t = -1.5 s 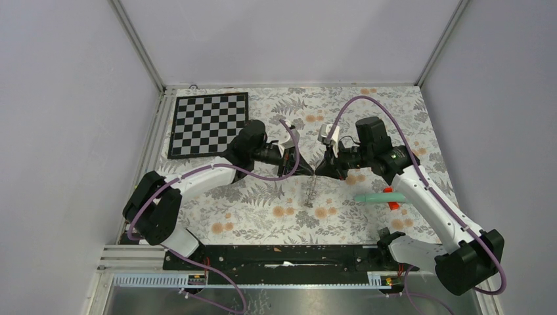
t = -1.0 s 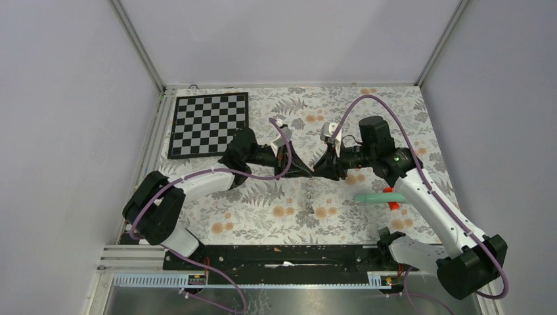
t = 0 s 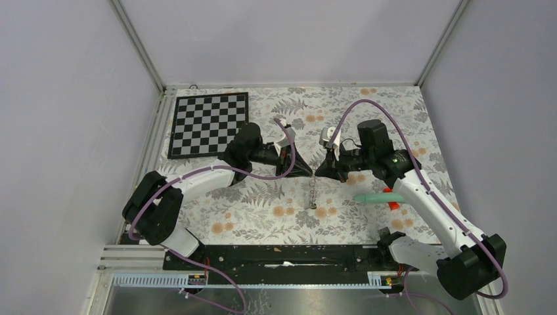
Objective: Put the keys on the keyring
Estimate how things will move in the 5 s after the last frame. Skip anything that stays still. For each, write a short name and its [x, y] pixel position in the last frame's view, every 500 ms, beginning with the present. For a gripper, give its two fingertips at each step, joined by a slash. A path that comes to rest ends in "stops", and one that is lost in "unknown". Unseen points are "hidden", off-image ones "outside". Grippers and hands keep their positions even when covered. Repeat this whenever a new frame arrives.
robot's left gripper: [313, 171]/[312, 174] [313, 172]/[313, 174] [313, 174]/[313, 174] [314, 173]/[314, 173] [314, 172]/[314, 172] [313, 173]/[313, 173] [313, 172]/[313, 172] [313, 171]/[313, 171] [301, 155]/[302, 170] [270, 149]/[278, 163] [270, 148]/[270, 161]

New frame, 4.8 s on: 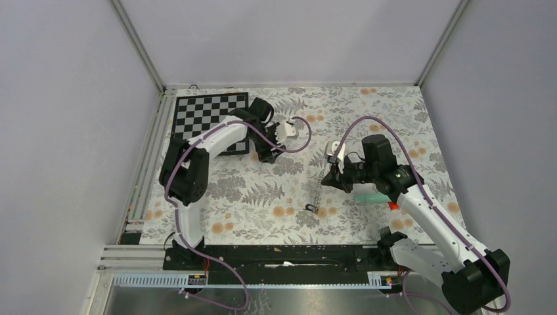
metal keyring with chain: [317, 194] [317, 194] [317, 195] [317, 195] [317, 195] [313, 194] [309, 194] [304, 193] stops
robot's left gripper: [271, 149]/[273, 162] [268, 154]/[266, 163] [271, 152]/[268, 161] [272, 157]/[271, 161] [271, 159]/[271, 160] [274, 158]/[273, 158] [295, 154]/[295, 154] [303, 166]/[303, 166] [303, 170]/[303, 171] [299, 166]/[299, 166] [298, 165]/[298, 165]
robot's right gripper: [322, 182]/[322, 182] [322, 182]/[322, 182] [322, 183]/[322, 183] [322, 183]/[322, 183] [322, 183]/[322, 183] [321, 184]/[321, 184] [311, 172]/[311, 172] [305, 173]/[305, 173] stops

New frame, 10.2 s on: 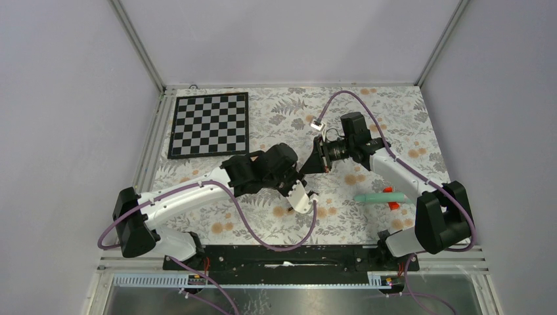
robot's left gripper: [294, 172]/[294, 172] [295, 170]/[295, 170] [298, 168]/[298, 170] [294, 158]/[293, 170] [305, 147]/[305, 152] [308, 158]/[306, 164] [306, 163]/[305, 169] [305, 161]/[303, 167] [308, 162]/[306, 167] stops
robot's right gripper: [300, 172]/[300, 172] [301, 170]/[301, 170] [303, 166]/[303, 166] [307, 163]/[307, 163] [309, 167]/[309, 167] stops

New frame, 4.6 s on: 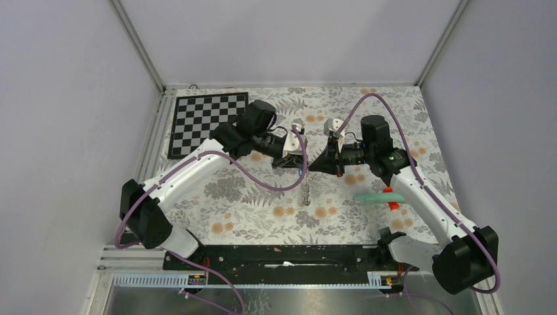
robot's left gripper: [308, 164]/[307, 167] [309, 166]/[309, 166] [307, 165]/[307, 165] [306, 170]/[306, 171] [307, 167]/[307, 167] [307, 167]/[307, 167] [300, 149]/[301, 157] [304, 150]/[303, 157] [303, 152]/[302, 159] stops

